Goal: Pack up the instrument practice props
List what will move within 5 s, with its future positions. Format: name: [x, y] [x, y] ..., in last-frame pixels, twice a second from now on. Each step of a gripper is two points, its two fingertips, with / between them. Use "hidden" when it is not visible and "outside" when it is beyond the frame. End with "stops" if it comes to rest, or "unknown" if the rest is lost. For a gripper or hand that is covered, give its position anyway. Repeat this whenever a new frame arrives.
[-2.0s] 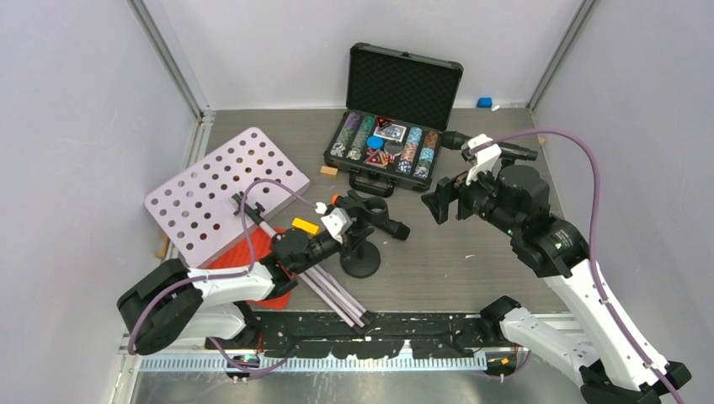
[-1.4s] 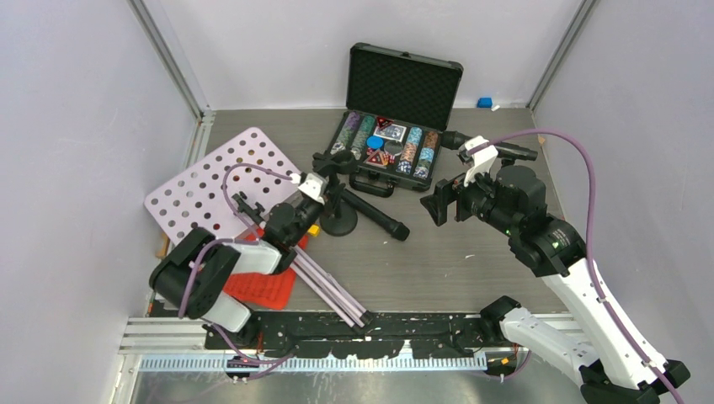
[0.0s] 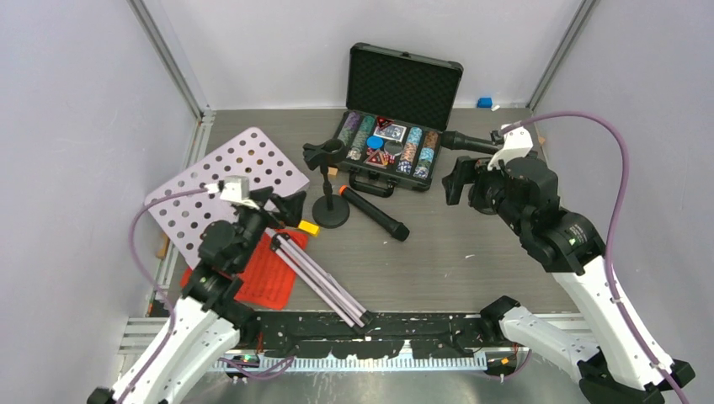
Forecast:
robot's left gripper: [272, 187]/[303, 190] [255, 156]/[289, 161] [373, 122]/[404, 140] [450, 150]/[489, 152] [467, 176]/[503, 181] [482, 198]/[508, 218] [488, 172]/[514, 190] [489, 169]/[513, 183] [488, 167]/[507, 178] [493, 167]/[509, 181] [497, 167]/[511, 181]
robot's right gripper: [448, 180]/[486, 177] [487, 181]/[527, 191] [495, 189]/[536, 200] [556, 186]/[589, 204] [586, 200]/[614, 220] [585, 205]/[614, 224] [578, 206]/[608, 224] [580, 209]/[612, 227] [584, 212]/[618, 230] [593, 218]/[623, 234] [594, 219]/[623, 236]

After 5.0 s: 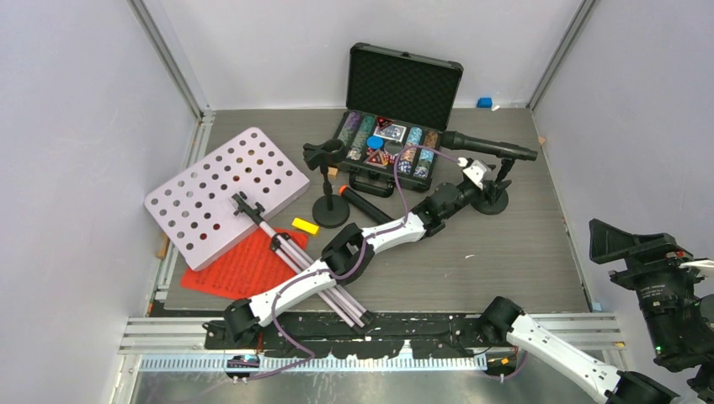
black mic stand with clip: [492, 186] [492, 186] [492, 187] [492, 189] [484, 202] [466, 227] [448, 253] [443, 261] stops
all-black microphone: [488, 146] [488, 146] [487, 146] [486, 149] [478, 160] [460, 184] [442, 209] stops
robot's left gripper: [496, 167]/[511, 181] [500, 171]/[512, 183] [503, 173]/[509, 179] [503, 175]/[507, 179] [494, 190]/[497, 194] [471, 217]/[473, 222] [452, 246]/[454, 252] [450, 237]/[457, 266] [455, 235]/[466, 267] [447, 227]/[463, 257] [453, 228]/[466, 251]
robot's right gripper: [595, 219]/[623, 236] [593, 220]/[622, 236] [592, 220]/[621, 236] [594, 222]/[622, 239] [587, 222]/[616, 238] [574, 221]/[609, 234] [547, 217]/[583, 227] [539, 216]/[575, 225] [537, 216]/[573, 225] stops

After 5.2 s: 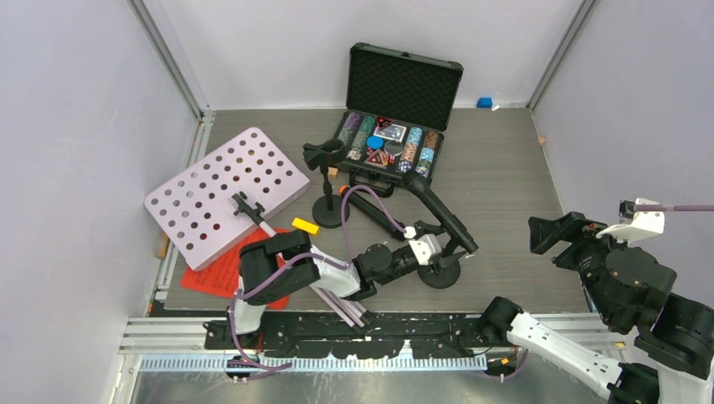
all-black microphone: [440, 211] [445, 209] [447, 208] [448, 208] [448, 208] [447, 208] [457, 208] [464, 206] [482, 196] [501, 186] [520, 175]
robot's left gripper: [453, 228]/[466, 250] [459, 232]/[466, 243] [460, 234]/[466, 243] [460, 237]/[465, 246] [460, 238]/[464, 246] [460, 238]/[464, 246] [462, 238]/[467, 246] [464, 237]/[469, 245] [463, 235]/[468, 242] [464, 238]/[469, 246] [454, 237]/[469, 265]
robot's right gripper: [532, 218]/[568, 226] [532, 218]/[567, 226] [499, 212]/[540, 215] [443, 198]/[482, 193] [429, 205]/[460, 199] [437, 207]/[451, 204] [443, 204]/[457, 201] [455, 202]/[470, 200] [466, 191]/[482, 189] [502, 160]/[520, 160] [503, 167]/[521, 167]

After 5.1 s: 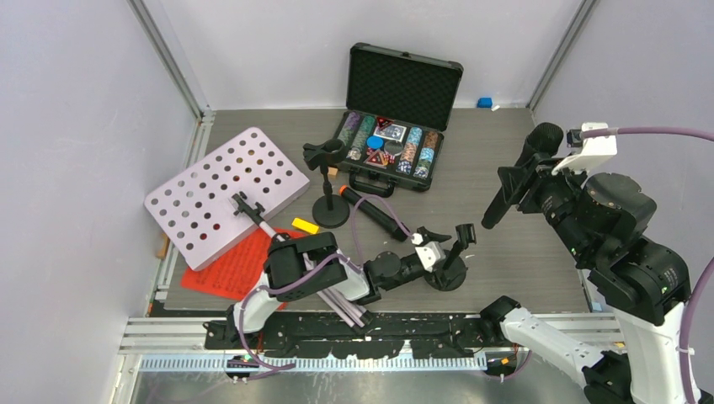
all-black microphone: [522, 174] [514, 178] [474, 174] [435, 182] [403, 207] [387, 226] [377, 233] [374, 238] stops
robot's left gripper: [452, 238]/[468, 267] [440, 236]/[459, 267] [424, 260]/[447, 296] [361, 261]/[391, 290] [320, 245]/[356, 265] [305, 237]/[342, 253] [304, 235]/[341, 252] [306, 237]/[343, 254] [304, 232]/[344, 246] [343, 214]/[385, 229] [287, 152]/[334, 158]
robot's right gripper: [502, 168]/[520, 168] [497, 175]/[514, 173] [463, 178]/[477, 174] [417, 174]/[430, 172] [384, 209]/[396, 205] [376, 220]/[387, 216] [363, 224]/[374, 220] [358, 227]/[373, 221] [362, 211]/[384, 203] [395, 175]/[422, 171] [449, 157]/[478, 163]

